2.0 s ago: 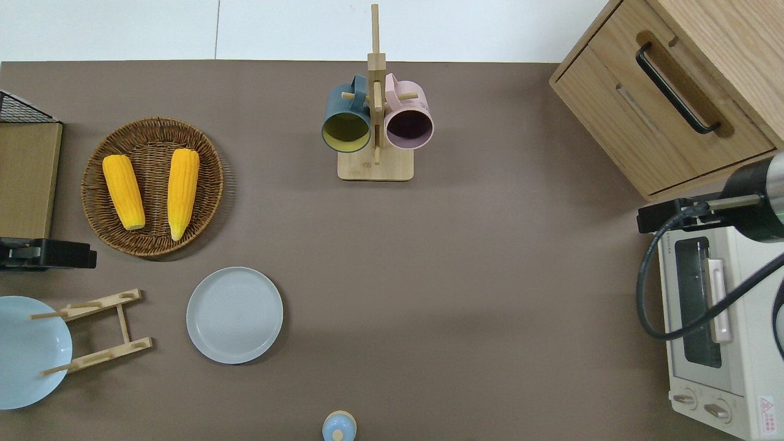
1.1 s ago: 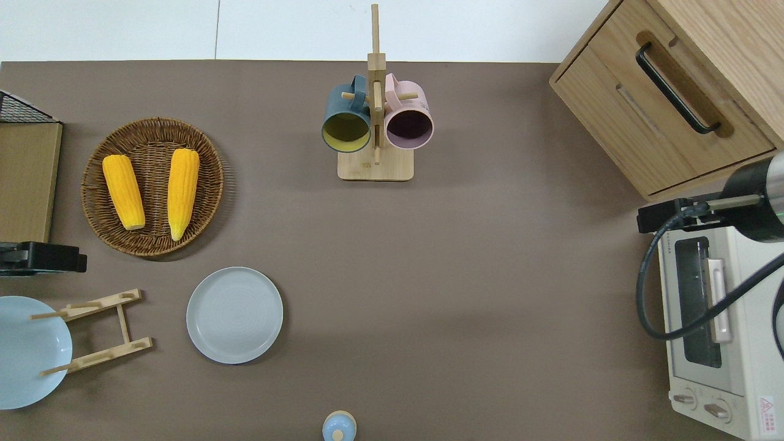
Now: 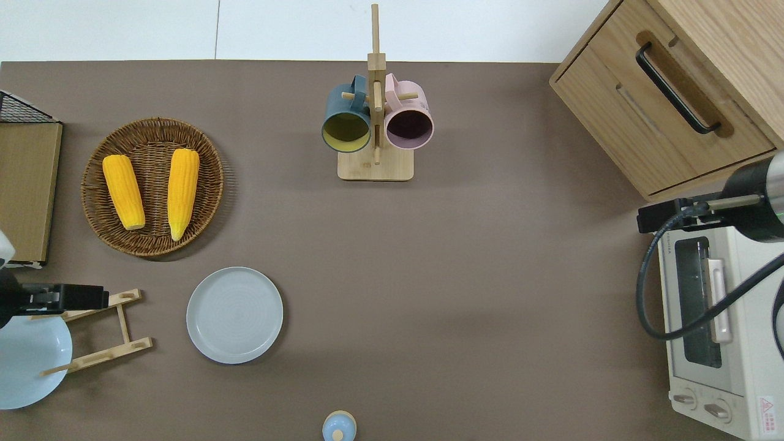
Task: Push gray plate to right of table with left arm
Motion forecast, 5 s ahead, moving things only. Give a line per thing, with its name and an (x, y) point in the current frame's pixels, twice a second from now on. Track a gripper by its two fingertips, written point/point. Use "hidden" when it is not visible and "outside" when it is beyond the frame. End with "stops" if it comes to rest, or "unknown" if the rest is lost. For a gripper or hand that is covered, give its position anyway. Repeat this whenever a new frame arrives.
robot's left gripper: (118, 312)/(55, 316) (150, 314)/(95, 317) (173, 317)/(123, 321) (190, 321)/(143, 325) (199, 319)/(155, 323) (206, 320)/(162, 323) (207, 320)/(164, 324) (208, 321)/(166, 324) (199, 321)/(186, 323) (194, 321)/(193, 321) (194, 321)/(193, 321)

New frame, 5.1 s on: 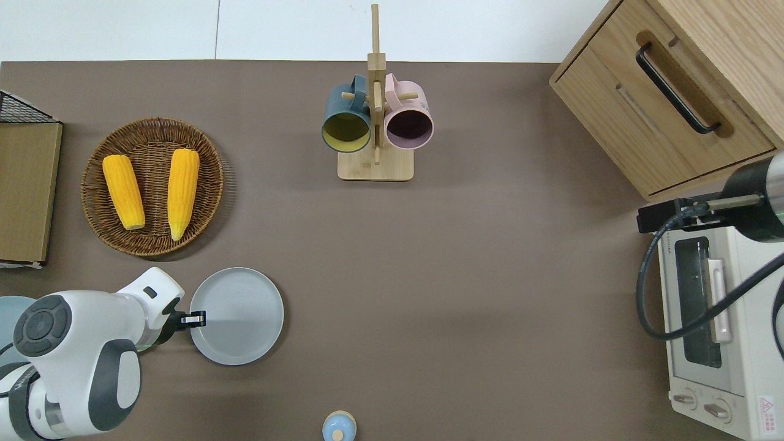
gray plate: (236, 316) (248, 315) (259, 314) (273, 314) (290, 314) (318, 318) (391, 317) (405, 317) (431, 319) (446, 317) (456, 313)
robot's left gripper: (194, 321)/(193, 321) (202, 321)/(201, 321) (222, 320)/(221, 321) (241, 321)/(239, 321) (272, 325)/(271, 325) (307, 325)/(306, 325) (347, 330)/(346, 330) (369, 333)/(368, 333) (393, 335)/(391, 335) (408, 334)/(407, 334) (416, 330)/(415, 330)

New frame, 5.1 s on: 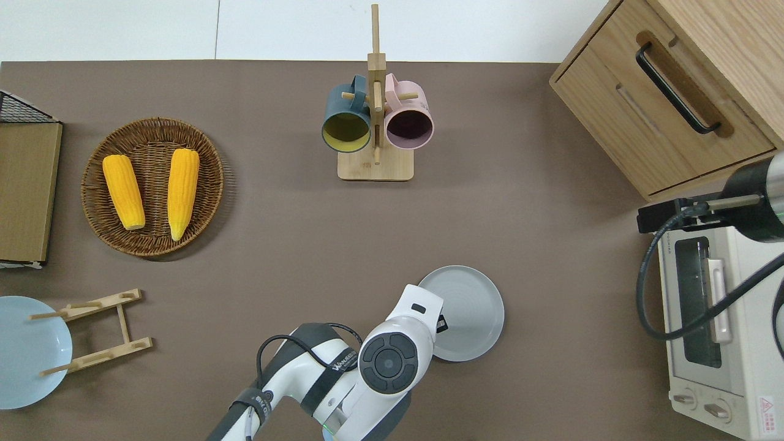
robot's left gripper: (416, 330)/(415, 330) (418, 329)/(412, 331) (433, 320)/(398, 335) (432, 316)/(392, 333) (399, 303)/(355, 317) (330, 279)/(279, 289) (228, 260)/(171, 267) (173, 250)/(111, 258) (114, 250)/(48, 255) (100, 250)/(33, 256) (110, 252)/(44, 254)

